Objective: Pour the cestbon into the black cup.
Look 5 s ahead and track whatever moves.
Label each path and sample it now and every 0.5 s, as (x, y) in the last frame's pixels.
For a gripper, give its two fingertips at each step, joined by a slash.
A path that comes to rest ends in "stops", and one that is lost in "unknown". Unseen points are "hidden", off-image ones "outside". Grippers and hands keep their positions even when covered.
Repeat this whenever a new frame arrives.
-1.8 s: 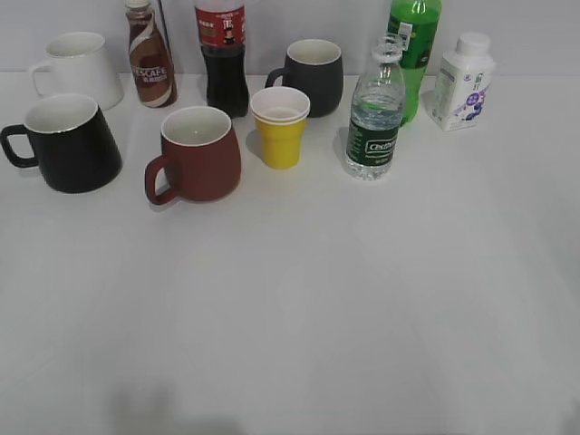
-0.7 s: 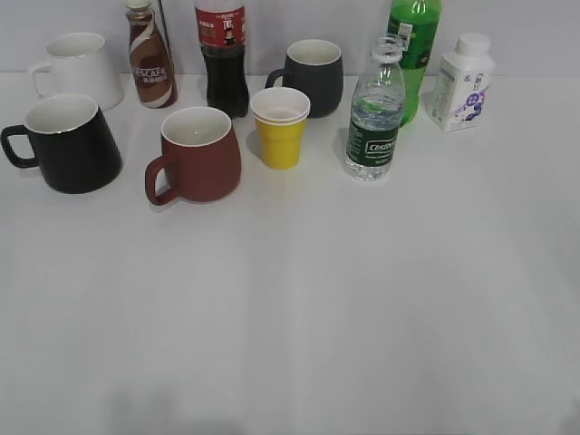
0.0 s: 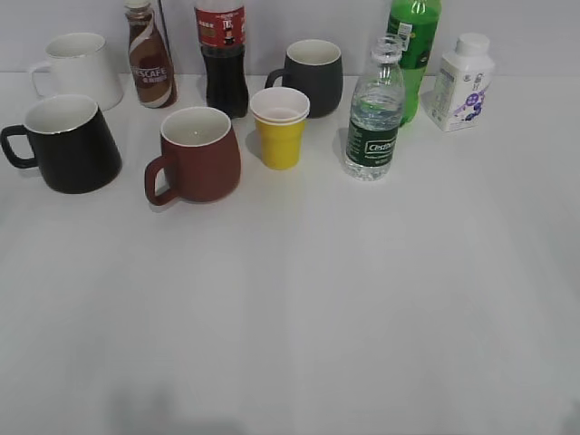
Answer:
black mug: (68, 143) (68, 143) (68, 143) (68, 143) (68, 143) (71, 145) (53, 106) (38, 77) (33, 69) (36, 75) (70, 105)
robot's left gripper: outside outside outside outside/(8, 178) outside/(20, 145) (27, 132)/(31, 132) (1, 82)/(4, 82) outside outside outside (19, 61)/(22, 62)
robot's right gripper: outside outside outside outside outside outside outside (546, 40)/outside (394, 157)/(447, 150) (351, 128)/(398, 121) (339, 141)/(371, 129)

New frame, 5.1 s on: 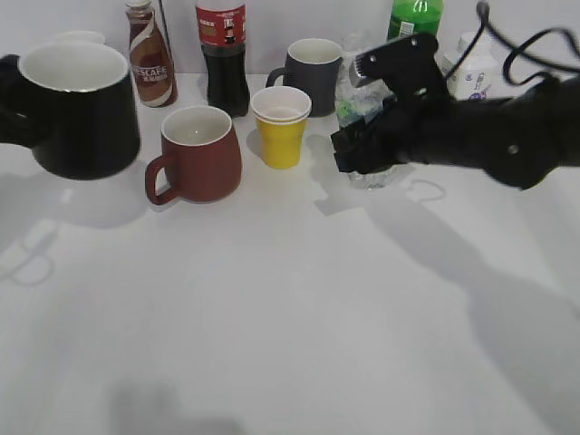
black mug: (76, 111) (203, 183) (213, 199) (214, 197) (214, 196) (215, 193) (210, 169) (96, 92) (75, 102) (89, 126) (99, 142)
clear Cestbon water bottle: (364, 116) (300, 90) (306, 98) (303, 54) (303, 24) (306, 56) (321, 66) (378, 57) (395, 63) stops
robot's left gripper: (36, 69)/(39, 70) (179, 125)/(182, 127) (187, 141)/(190, 143) (188, 139)/(191, 141) (188, 139)/(190, 141) (188, 139)/(191, 141) (185, 122)/(188, 124) (26, 34)/(29, 35) (31, 82)/(33, 82) (54, 125)/(57, 125) (51, 138)/(68, 138)
robot's right gripper: (339, 137)/(370, 120) (289, 116)/(305, 70) (295, 118)/(291, 68) (297, 76)/(291, 23) (300, 30)/outside (301, 39)/outside (294, 86)/(325, 50) (354, 46)/(394, 35) (362, 71)/(402, 61) stops

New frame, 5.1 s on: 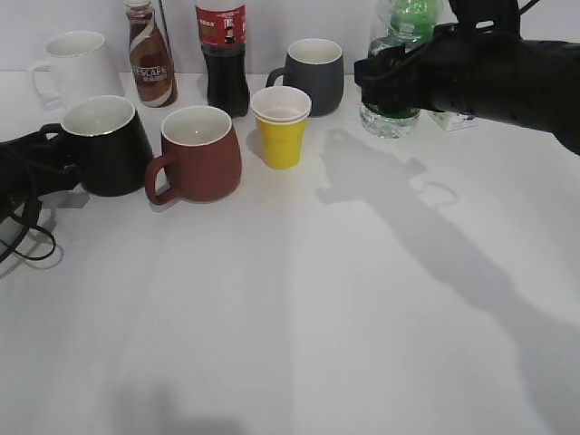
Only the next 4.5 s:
clear Cestbon water bottle: (394, 65) (395, 68) (399, 73) (420, 96) (421, 112) (422, 129) (422, 139) stops
robot's left gripper: (47, 141)/(70, 142) (36, 145)/(63, 146) (24, 158)/(52, 160) outside/(22, 150) outside/(3, 112) outside outside stops
robot's right gripper: (362, 71)/(402, 62) (363, 78)/(403, 69) (363, 80)/(402, 72) (405, 133)/(442, 127) (384, 145)/(431, 134) (417, 48)/(479, 29) outside outside stops

